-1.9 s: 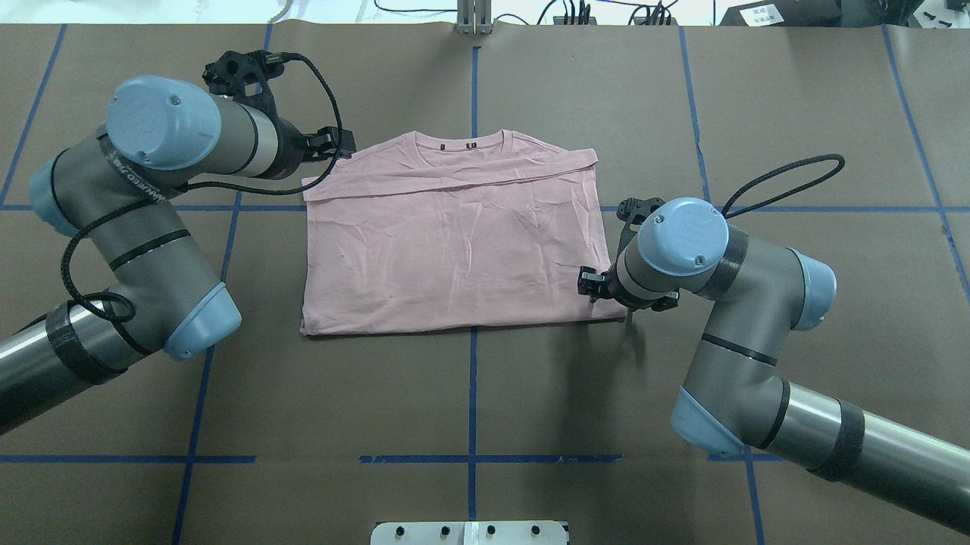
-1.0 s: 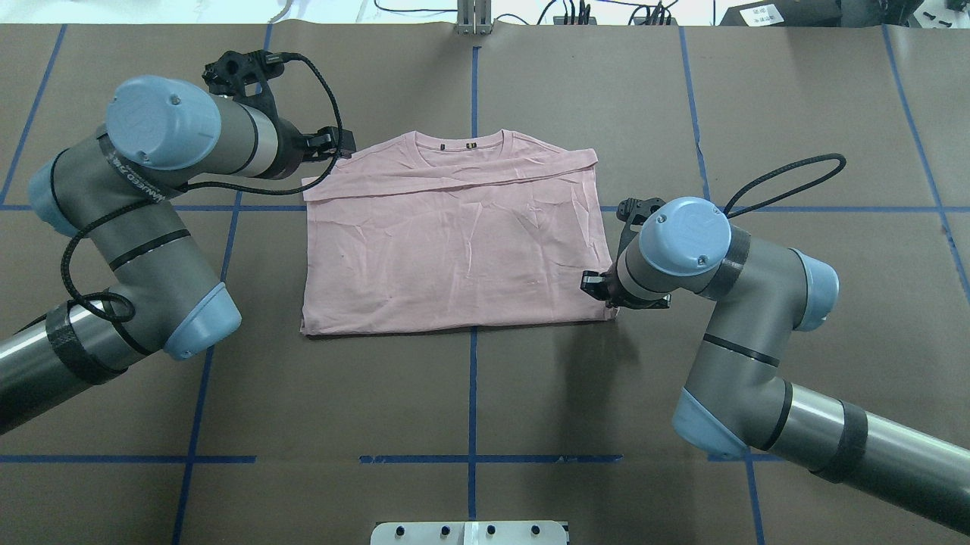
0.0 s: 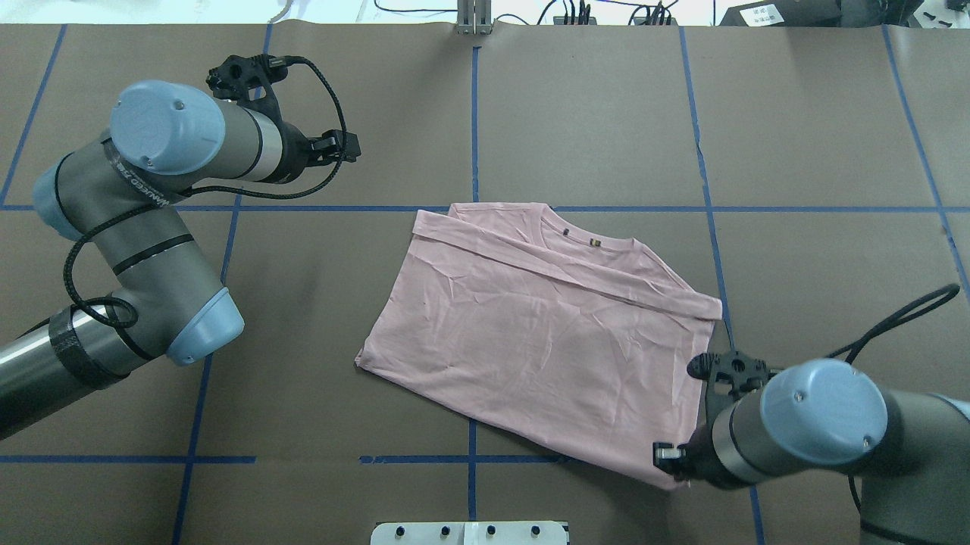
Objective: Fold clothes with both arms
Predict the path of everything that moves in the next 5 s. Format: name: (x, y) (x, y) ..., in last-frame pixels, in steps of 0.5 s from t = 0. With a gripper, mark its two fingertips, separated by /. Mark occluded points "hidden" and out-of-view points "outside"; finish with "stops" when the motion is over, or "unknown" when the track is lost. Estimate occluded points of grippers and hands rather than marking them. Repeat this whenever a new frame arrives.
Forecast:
pink T-shirt: (547, 338) (552, 354) (557, 371) (559, 378) (559, 378) (559, 378) (559, 378) (559, 378) (560, 378) (556, 372) (532, 351)
robot's left gripper: (297, 169)/(352, 156) (306, 181)/(360, 168) (336, 254)/(390, 232) (363, 359)/(414, 330) (365, 383)/(414, 354) (364, 386)/(412, 358) (363, 383)/(407, 357) (371, 378)/(401, 361) (389, 368)/(390, 368) (381, 338)/(381, 338) (365, 278)/(366, 277)
robot's right gripper: (678, 474)/(678, 474) (663, 543)/outside (599, 432)/(663, 447) (578, 337)/(640, 361) (576, 326)/(638, 350) stops

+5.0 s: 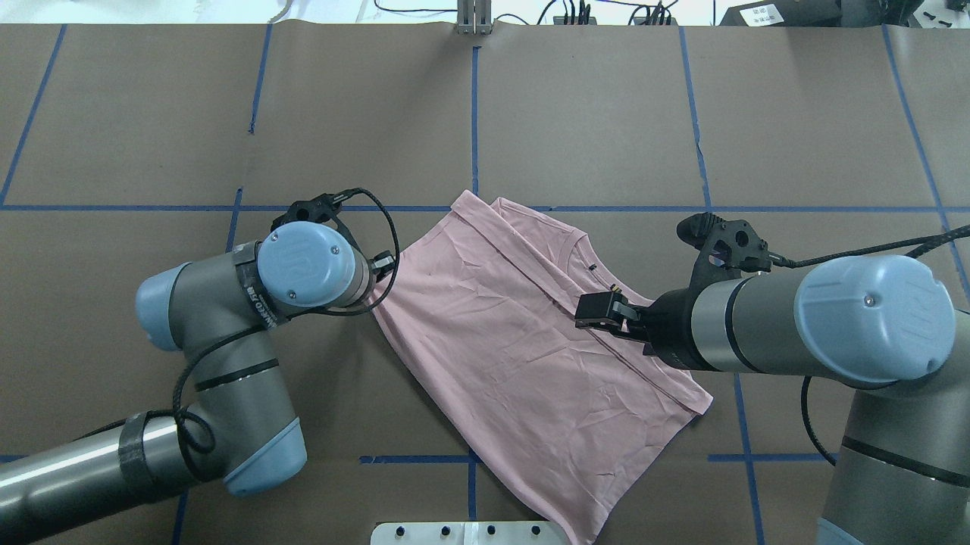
pink T-shirt: (535, 356) (500, 311) (473, 272) (462, 251) stops
robot's left gripper: (365, 285)/(365, 285) (369, 188)/(369, 188) (381, 117)/(381, 117) (387, 99)/(392, 97) (385, 97)/(420, 82) (342, 168)/(388, 142) (340, 274)/(386, 239) (345, 350)/(389, 312) (334, 379)/(379, 340) (336, 395)/(381, 355) (336, 397)/(378, 360)

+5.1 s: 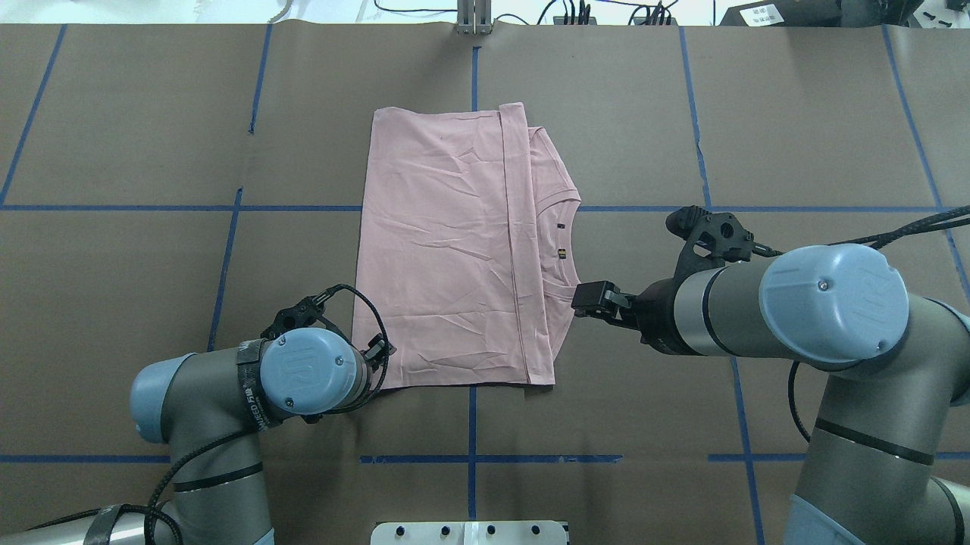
robot's left gripper: (336, 397)/(378, 360) (347, 395)/(374, 372) (366, 389)/(370, 386) (370, 386)/(371, 385) stops
robot's right gripper: (580, 309)/(640, 334) (581, 308)/(641, 332) (581, 307)/(641, 331) (580, 312)/(640, 336) (544, 329)/(600, 357) (526, 333)/(577, 360) (521, 332)/(570, 358) (525, 334)/(574, 360) (529, 337)/(568, 358) (540, 345)/(551, 351) (541, 347)/(543, 348)

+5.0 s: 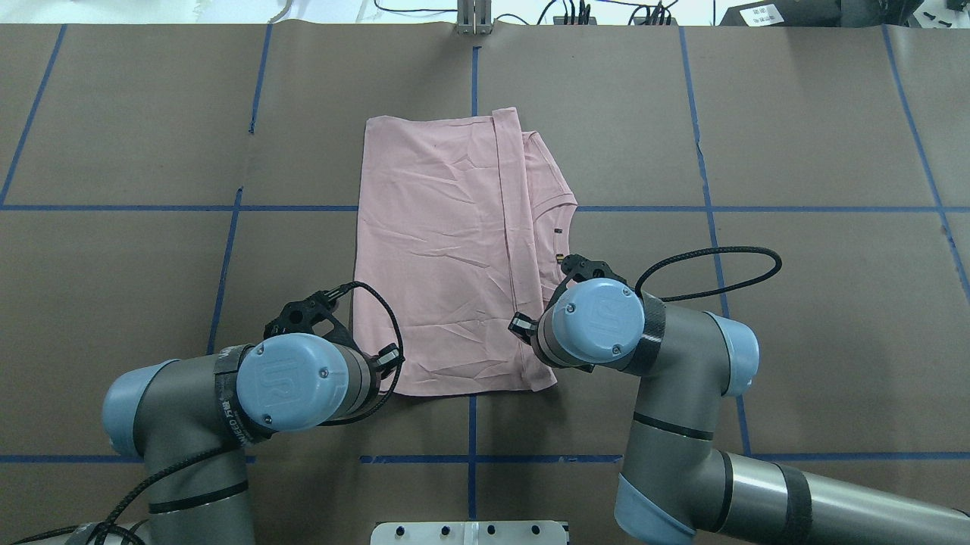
pink T-shirt: (461, 256) (462, 281) (462, 303) (461, 290) (461, 276) (459, 262) (454, 222) (455, 210) stops
robot's left gripper: (372, 380)/(373, 379) (367, 387)/(368, 386) (358, 432)/(360, 432) (353, 422)/(354, 421) (357, 359)/(358, 358) (354, 292)/(355, 291) (349, 169)/(351, 168) (305, 131)/(343, 112) (288, 121)/(336, 99) (143, 65)/(199, 54) outside/(8, 58)
robot's right gripper: (541, 347)/(543, 348) (542, 353)/(543, 353) (553, 382)/(555, 383) (552, 374)/(554, 375) (543, 324)/(545, 325) (533, 275)/(534, 276) (507, 155)/(509, 156) (528, 98)/(555, 113) (546, 67)/(594, 88) (654, 39)/(710, 43) (872, 65)/(929, 55)

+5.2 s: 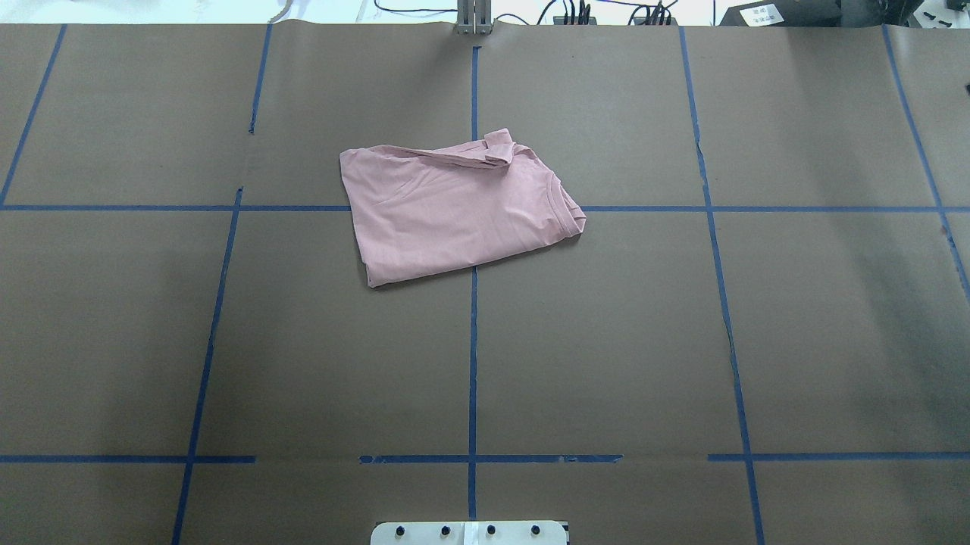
robot's right gripper: (968, 93)/outside outside outside outside outside outside outside stops

